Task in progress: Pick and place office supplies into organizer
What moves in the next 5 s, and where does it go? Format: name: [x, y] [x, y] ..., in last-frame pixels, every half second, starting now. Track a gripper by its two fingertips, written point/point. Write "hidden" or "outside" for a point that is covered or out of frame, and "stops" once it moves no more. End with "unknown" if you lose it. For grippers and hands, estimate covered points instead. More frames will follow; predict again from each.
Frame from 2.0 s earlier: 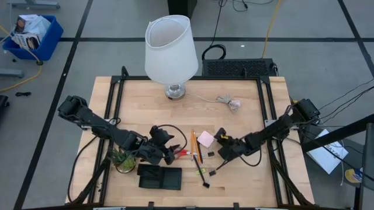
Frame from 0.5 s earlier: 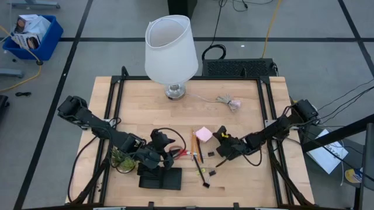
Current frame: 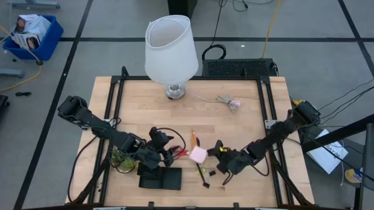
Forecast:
pink sticky note pad: [198, 155] [188, 167] [180, 177] [175, 179] [171, 176] [171, 178] stops
black pen: [199, 169] [199, 169] [199, 169] [199, 169] [206, 165] stops
robot's right gripper: [207, 151]/[207, 151] [197, 163]/[197, 163] [188, 171]/[188, 171] [183, 173]/[183, 173] [177, 168]/[177, 168] [178, 172]/[178, 172] [179, 169]/[177, 169] [184, 156]/[184, 154] [206, 143]/[208, 138] [217, 130]/[219, 125] [227, 129]/[228, 124]

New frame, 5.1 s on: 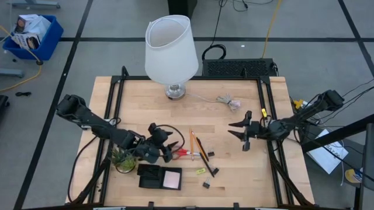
robot's left gripper: [173, 133]/[178, 141] [176, 133]/[180, 142] [177, 134]/[181, 143] [172, 136]/[175, 145] [167, 133]/[171, 140] [168, 141]/[171, 149] [170, 141]/[173, 149] [170, 144]/[173, 151] [172, 146]/[172, 147] [172, 145]/[172, 146] [168, 143]/[168, 143]
robot's right gripper: [229, 130]/[229, 125] [235, 128]/[235, 123] [240, 115]/[241, 112] stops

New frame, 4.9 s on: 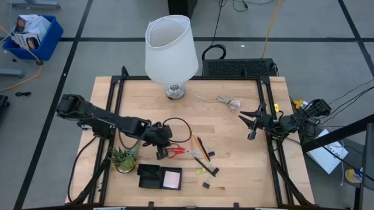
red-handled scissors: [181, 151] [176, 153] [173, 152] [174, 149] [186, 132] [186, 127] [186, 124] [185, 126] stops
robot's left gripper: [170, 144]/[170, 144] [163, 144]/[163, 144] [158, 148]/[159, 149] [161, 144]/[162, 145] [174, 135]/[174, 135] [175, 131]/[175, 131] stops
robot's right gripper: [240, 115]/[241, 112] [240, 115]/[241, 112] [240, 115]/[241, 112] [239, 115]/[241, 112] [241, 119]/[242, 115] [234, 138]/[234, 132] [209, 140]/[209, 133] [185, 139]/[184, 136] [181, 138]/[180, 135] [180, 135]/[179, 132] [179, 133]/[179, 132]

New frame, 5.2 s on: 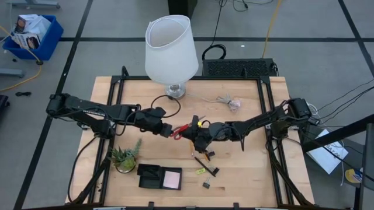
red-handled scissors: [185, 128] [185, 142] [185, 155] [183, 157] [178, 150] [176, 143] [175, 134] stops
robot's left gripper: [172, 132]/[174, 132] [168, 129]/[169, 131] [157, 120]/[159, 125] [158, 125]/[160, 130] [154, 127]/[156, 131] [154, 134]/[156, 138] [156, 135]/[158, 140] [160, 132]/[163, 141] [160, 129]/[165, 141] [163, 129]/[167, 137] [164, 135]/[164, 136]
robot's right gripper: [179, 134]/[179, 133] [182, 140]/[182, 139] [183, 163]/[183, 162] [183, 162]/[182, 160] [176, 151]/[176, 150] [172, 141]/[172, 140] [172, 132]/[172, 131] stops

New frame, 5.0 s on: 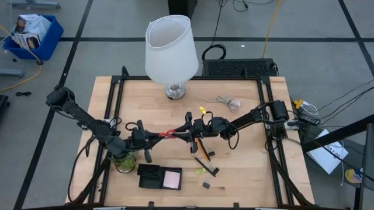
red-handled scissors: [174, 135] [159, 146] [149, 154] [142, 159] [141, 162] [150, 167] [155, 169] stops
robot's left gripper: [164, 135]/[164, 136] [152, 144]/[152, 146] [134, 153]/[134, 155] [129, 158]/[129, 160] [133, 157]/[132, 159] [138, 159]/[137, 163] [143, 146]/[144, 154] [159, 126]/[160, 133] [164, 113]/[165, 121] stops
robot's right gripper: [172, 133]/[172, 130] [182, 134]/[181, 130] [194, 128]/[194, 124] [194, 128]/[194, 124] [194, 129]/[194, 125] [194, 130]/[193, 126] [193, 131]/[193, 128] [194, 127]/[195, 124] [201, 128]/[205, 122] [200, 137]/[203, 131] [199, 140]/[202, 134]

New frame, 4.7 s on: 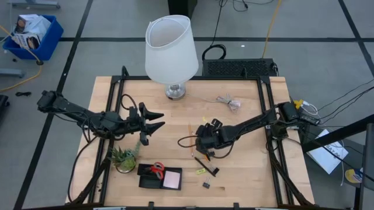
orange pencil: [191, 140] [191, 140] [191, 140] [186, 141] [176, 145] stops
orange pencil: [200, 147] [200, 147] [200, 147] hidden hidden hidden hidden hidden hidden hidden [208, 153]
black binder clip: [212, 153] [212, 153] hidden [225, 130] stops
robot's right gripper: [200, 137]/[204, 131] [198, 142]/[202, 136] [198, 142]/[201, 136] [197, 142]/[197, 140] [196, 142]/[196, 141] [195, 144]/[195, 143] [196, 146]/[197, 145] [195, 148]/[196, 146] stops

